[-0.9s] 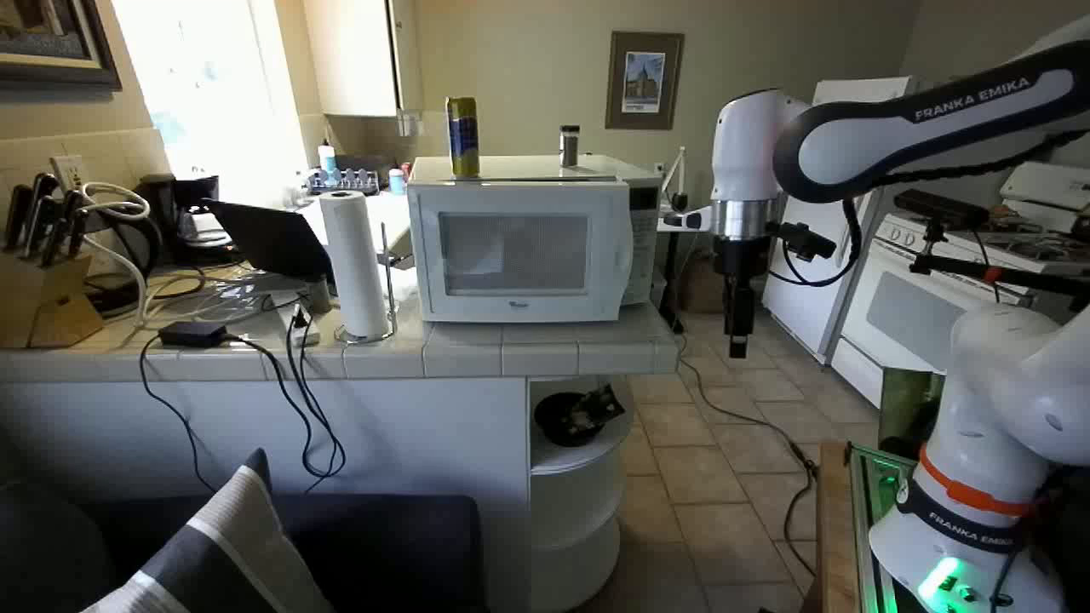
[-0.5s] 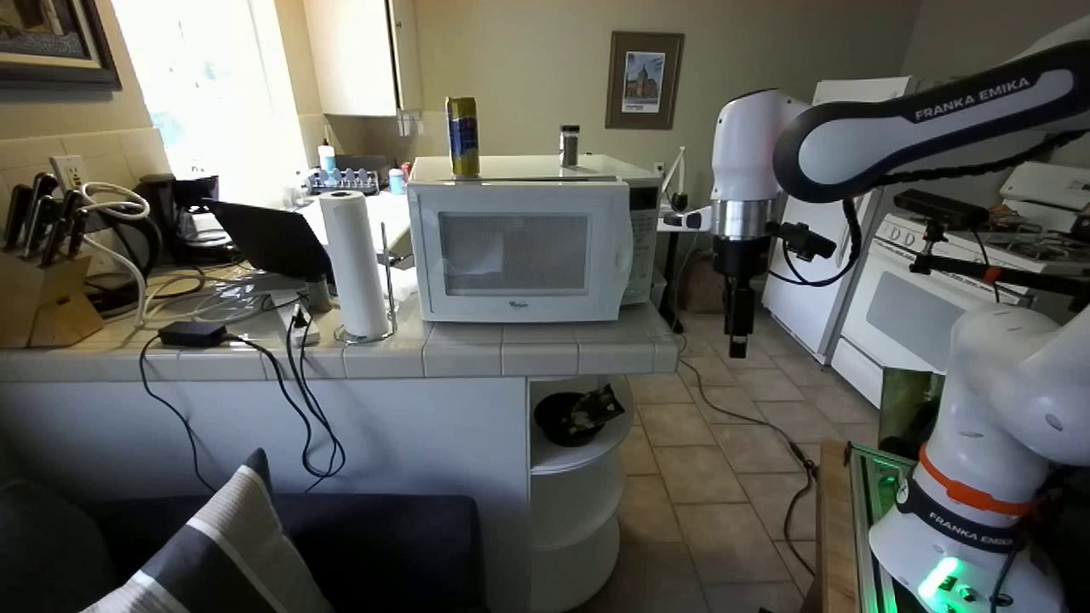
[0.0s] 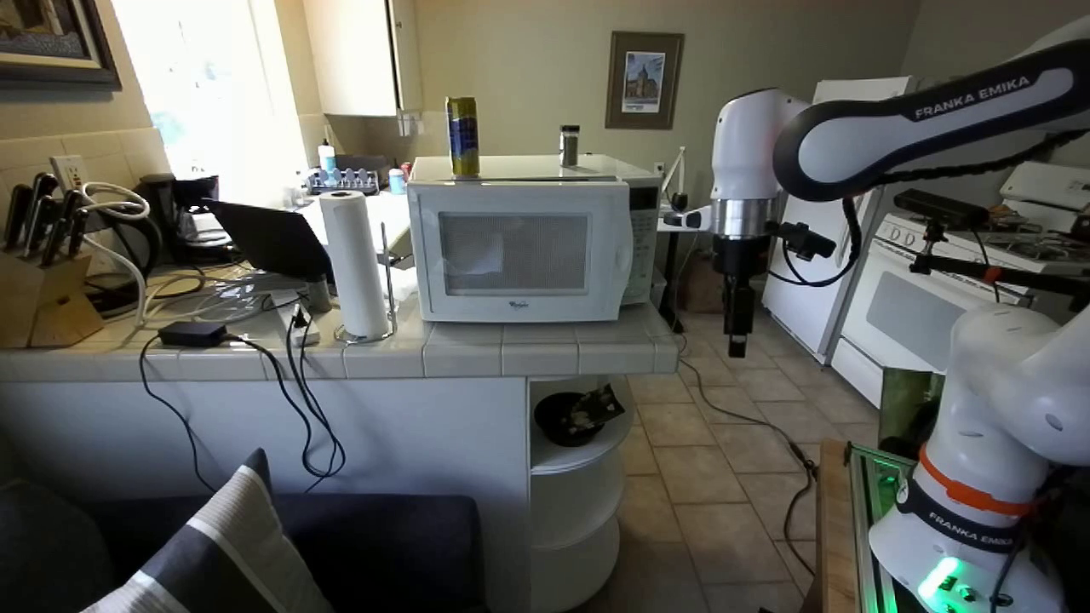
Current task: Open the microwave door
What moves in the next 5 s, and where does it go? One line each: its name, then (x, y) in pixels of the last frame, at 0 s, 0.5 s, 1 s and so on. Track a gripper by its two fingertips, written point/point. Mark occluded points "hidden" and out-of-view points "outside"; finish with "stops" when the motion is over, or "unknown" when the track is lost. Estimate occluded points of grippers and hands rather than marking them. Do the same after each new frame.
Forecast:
white microwave door: (519, 254) (519, 254) (519, 254) (519, 254) (519, 254) (519, 254) (520, 254) (521, 255) (517, 261) (491, 279) (439, 294)
gripper: (730, 334)/(736, 356) (694, 275)/(697, 287) (653, 203)/(644, 195) (614, 157)/(610, 154) (607, 140)/(607, 140) (605, 154)/(605, 154) (602, 176)/(602, 176) (602, 187)/(602, 187) (597, 199)/(597, 199) (590, 232)/(589, 232) (609, 253)/(608, 253)

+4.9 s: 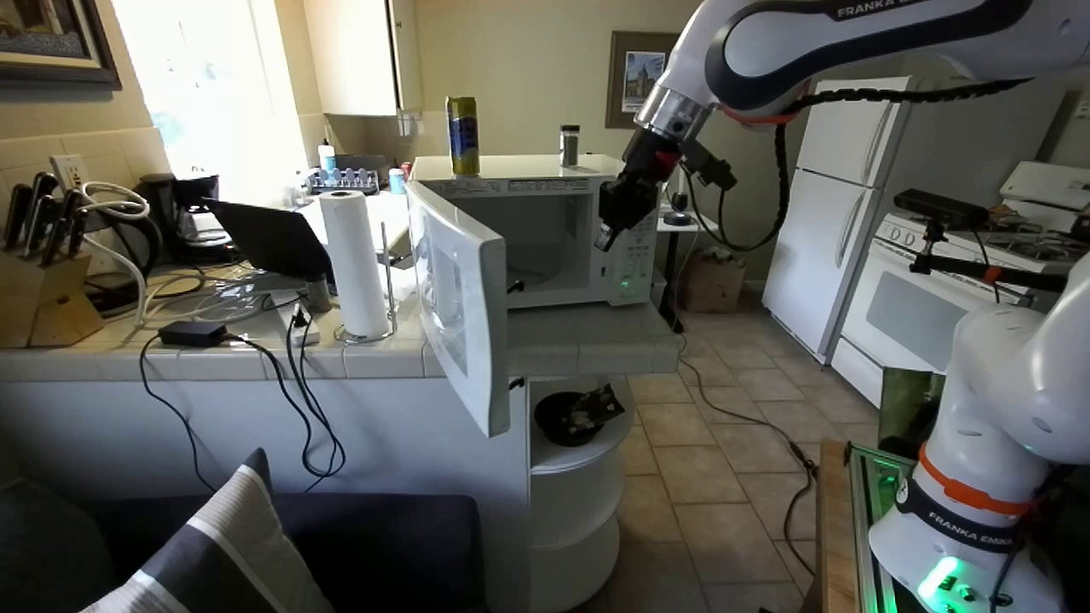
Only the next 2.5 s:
white microwave door: (455, 293) (397, 299) (413, 298) (421, 298) stops
gripper: (600, 249)/(600, 249) (641, 258)/(636, 262) (671, 239)/(667, 258) (685, 222)/(680, 244) stops

